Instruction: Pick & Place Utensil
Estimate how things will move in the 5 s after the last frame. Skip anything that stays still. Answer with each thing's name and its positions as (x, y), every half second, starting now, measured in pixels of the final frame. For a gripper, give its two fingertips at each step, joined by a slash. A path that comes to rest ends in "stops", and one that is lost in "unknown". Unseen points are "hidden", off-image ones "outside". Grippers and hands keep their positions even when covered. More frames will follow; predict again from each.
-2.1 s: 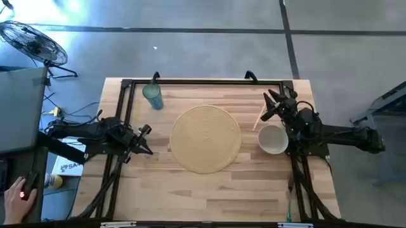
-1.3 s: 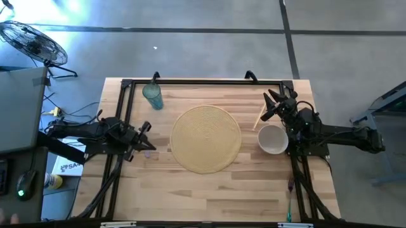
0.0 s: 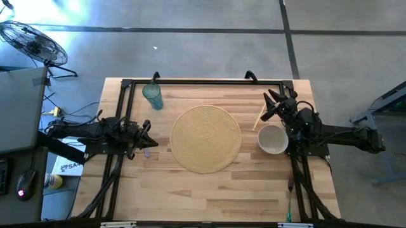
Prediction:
robot's left gripper: (158, 146)/(158, 146) (163, 137)/(163, 138) (166, 125)/(169, 135) (158, 127)/(164, 135) (148, 120)/(160, 126) (144, 110)/(159, 114) (146, 107)/(161, 109) (147, 103)/(162, 102) (147, 98)/(162, 97) stops

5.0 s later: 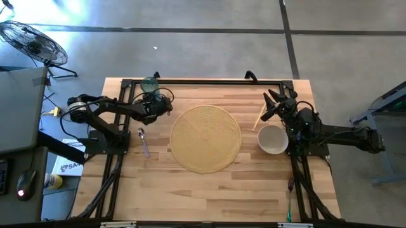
green translucent cup: (151, 91) (150, 91) (148, 90) (148, 90) (148, 89) (150, 87) (151, 86) (153, 85) (165, 91) (184, 100) (199, 105)
robot's left gripper: (147, 98)/(162, 96) (144, 99)/(159, 96) (145, 99)/(159, 97) (143, 97)/(158, 94) (143, 95)/(157, 91) (145, 93)/(159, 90) (149, 91)/(162, 89) (150, 91)/(163, 90) (162, 94)/(174, 95) (182, 103)/(192, 109) (204, 105)/(212, 115)

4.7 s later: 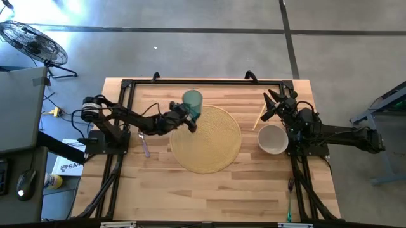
green translucent cup: (192, 104) (204, 105) (216, 106) (228, 106) stops
robot's left gripper: (193, 105)/(202, 114) (212, 106)/(220, 116) (223, 107)/(231, 116) (223, 105)/(232, 114) (222, 105)/(231, 115) (220, 107)/(229, 117) (217, 108)/(227, 118) (216, 110)/(226, 120) (216, 116)/(225, 127) (205, 125)/(214, 137) (170, 123)/(184, 132)

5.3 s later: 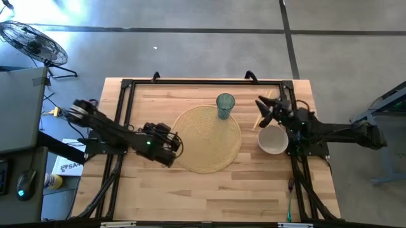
white bowl: (273, 139) (273, 139) (273, 139) (272, 140) (271, 140) (272, 140) (272, 140) (271, 141) (259, 141) (237, 138) (216, 134)
robot's left gripper: (164, 124)/(177, 132) (173, 130)/(179, 143) (180, 145)/(179, 161) (179, 147)/(178, 163) (179, 147)/(178, 163) (179, 147)/(178, 163) (179, 147)/(178, 163) (179, 147)/(178, 163) (179, 147)/(178, 163) (179, 146)/(179, 162) (178, 149)/(177, 165)
robot's right gripper: (254, 101)/(257, 97) (243, 122)/(245, 117) (253, 144)/(257, 140) (263, 145)/(268, 141) (258, 148)/(264, 143) (257, 151)/(262, 148) (259, 150)/(260, 149) (259, 151)/(259, 150) (250, 159)/(250, 159) (224, 164)/(224, 164) (214, 146)/(214, 146)

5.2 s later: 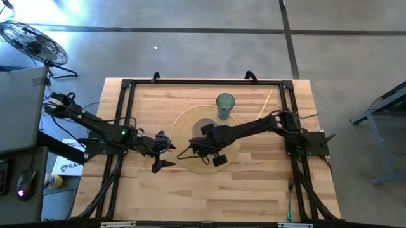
yellow straw: (263, 110) (263, 110) (263, 110) (263, 110) (263, 110) (263, 110) (263, 110) (263, 110) (259, 109) (254, 107) (250, 102)
robot's right gripper: (211, 146)/(211, 146) (211, 146)/(211, 145) (210, 146)/(209, 143) (208, 150)/(206, 142) (212, 147)/(211, 137) (239, 135)/(244, 126) (254, 133)/(262, 130) (255, 119)/(262, 119) (255, 119)/(258, 119) stops

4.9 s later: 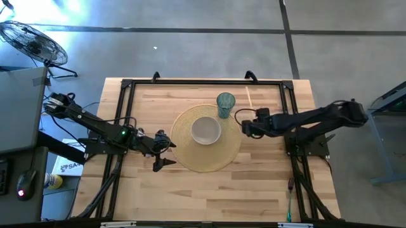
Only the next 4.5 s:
yellow straw: (251, 106) (240, 94) (241, 87) (240, 93) (236, 101) stops
robot's right gripper: (254, 121)/(254, 121) (261, 104)/(261, 104) (261, 86)/(261, 86) (260, 86)/(260, 86) (251, 95)/(251, 95) (242, 97)/(240, 95) (241, 98)/(239, 92) (235, 112)/(236, 105) (242, 160)/(243, 152) (271, 183)/(275, 177)

